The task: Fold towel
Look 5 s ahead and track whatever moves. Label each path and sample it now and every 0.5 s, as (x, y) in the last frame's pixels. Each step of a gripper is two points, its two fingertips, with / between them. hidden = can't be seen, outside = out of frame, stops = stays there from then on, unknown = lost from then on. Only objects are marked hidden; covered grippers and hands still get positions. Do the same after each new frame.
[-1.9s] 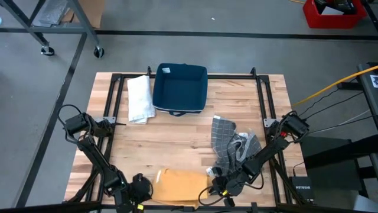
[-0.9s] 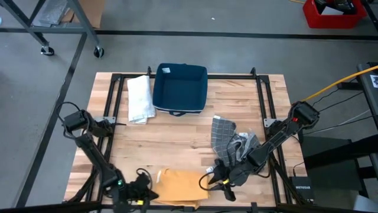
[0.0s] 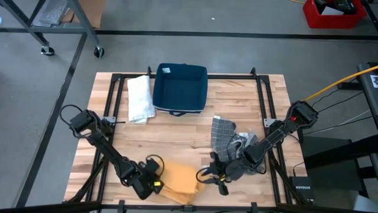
orange towel: (179, 181) (175, 160) (174, 154) (174, 156) (174, 156) (177, 158) stops
robot's left gripper: (159, 177)/(159, 177) (158, 148)/(158, 148) (162, 145)/(162, 145) (164, 147)/(164, 147) (165, 147)/(165, 147) (151, 169)/(152, 170) (154, 179)/(154, 179) (152, 174)/(154, 174) (151, 175)/(155, 176) (159, 173)/(166, 172) (162, 166)/(168, 165)
robot's right gripper: (203, 181)/(202, 175) (193, 162)/(193, 157) (186, 163)/(187, 158) (184, 173)/(184, 168) (179, 175)/(178, 170) (188, 159)/(188, 155) (189, 142)/(189, 138) (193, 147)/(193, 143) (193, 146)/(193, 142) (194, 147)/(194, 143) (193, 151)/(193, 148)

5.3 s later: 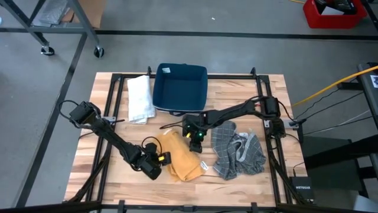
orange towel: (180, 156) (179, 157) (178, 158) (169, 152) (155, 141) (144, 119) (138, 108) (131, 99) (131, 95) (133, 96) (136, 97)
robot's left gripper: (163, 161)/(169, 160) (165, 161)/(170, 160) (167, 161)/(167, 161) (159, 155)/(159, 155) (151, 144)/(151, 144) (141, 126)/(141, 126) (136, 114)/(136, 114) (129, 105)/(129, 105) (124, 97)/(124, 97) (124, 98)/(124, 98) (126, 100)/(126, 100)
robot's right gripper: (191, 151)/(191, 148) (187, 156)/(187, 153) (185, 156)/(185, 155) (174, 152)/(174, 152) (161, 136)/(161, 136) (149, 112)/(149, 112) (145, 102)/(145, 102) (134, 95)/(134, 95) (138, 91)/(138, 91) (141, 94)/(141, 94) (146, 93)/(146, 93)

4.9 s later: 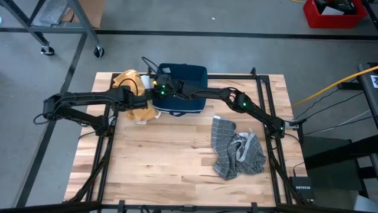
robot's left gripper: (126, 101)/(126, 101) (127, 97)/(127, 97) (125, 93)/(130, 94) (131, 93)/(134, 94) (132, 93)/(132, 93) (135, 100)/(136, 100) (150, 88)/(150, 88) (143, 90)/(144, 90) (142, 88)/(142, 89) (143, 81)/(143, 81) (150, 80)/(151, 80)
robot's right gripper: (145, 94)/(145, 94) (146, 92)/(147, 92) (144, 91)/(148, 91) (140, 90)/(142, 90) (136, 88)/(136, 87) (138, 88)/(137, 87) (149, 91)/(146, 92) (167, 77)/(161, 77) (197, 63)/(187, 62) (207, 62)/(196, 62) (205, 65)/(195, 64)

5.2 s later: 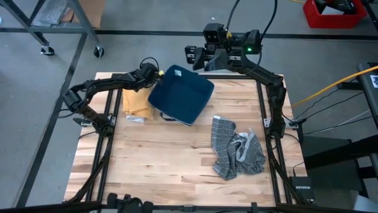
robot's left gripper: (151, 76)/(152, 76) (143, 80)/(144, 80) (152, 79)/(153, 79) (160, 99)/(160, 99) (171, 131)/(171, 131) (173, 146)/(173, 146) (180, 145)/(180, 145) (197, 155)/(199, 159) (205, 163)/(208, 167) (206, 159)/(208, 163) (210, 164)/(212, 168)
robot's right gripper: (206, 67)/(195, 67) (206, 68)/(195, 68) (206, 69)/(196, 69) (230, 71)/(217, 69) (218, 88)/(205, 86) (176, 103)/(170, 100) (203, 96)/(199, 93) (229, 120)/(227, 115) (224, 139)/(226, 134) (213, 150)/(214, 145) (213, 150)/(215, 145)

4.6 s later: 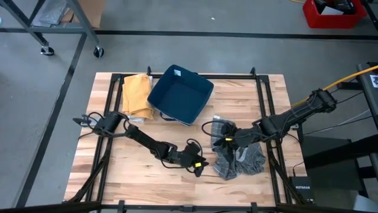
gray checked towel: (236, 150) (236, 150) (236, 150) (236, 151) (234, 153) (232, 156) (225, 160) (216, 164) (221, 162) (226, 159) (227, 156)
robot's left gripper: (206, 160)/(208, 164) (212, 164)/(214, 168) (215, 169)/(217, 173) (217, 172)/(217, 173) (222, 165)/(222, 165) (215, 137)/(215, 137) (195, 168)/(195, 168) (180, 186)/(181, 186) (199, 154)/(199, 154) (204, 143)/(204, 143) (208, 129)/(208, 129)
robot's right gripper: (212, 150)/(214, 145) (213, 150)/(215, 145) (214, 151)/(215, 146) (214, 152)/(216, 147) (228, 144)/(228, 139) (233, 149)/(233, 143) (231, 152)/(230, 145) (225, 152)/(225, 145) (218, 160)/(217, 153) (217, 163)/(215, 156) (209, 159)/(210, 152)

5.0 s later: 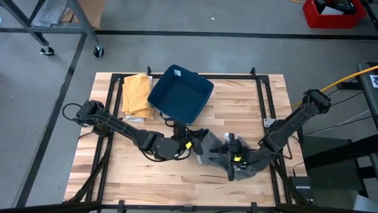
robot's left gripper: (208, 129)/(208, 129) (207, 133)/(207, 133) (207, 133)/(207, 133) (207, 135)/(207, 135) (207, 138)/(207, 138) (207, 138)/(207, 138) (208, 146)/(209, 151) (194, 160)/(196, 167) (190, 164)/(193, 170) (184, 159)/(188, 165) (185, 159)/(189, 164)
robot's right gripper: (209, 159)/(210, 152) (204, 147)/(207, 141) (197, 152)/(198, 146) (197, 149)/(199, 143) (198, 148)/(198, 147) (213, 152)/(213, 151) (221, 141)/(221, 141) stops

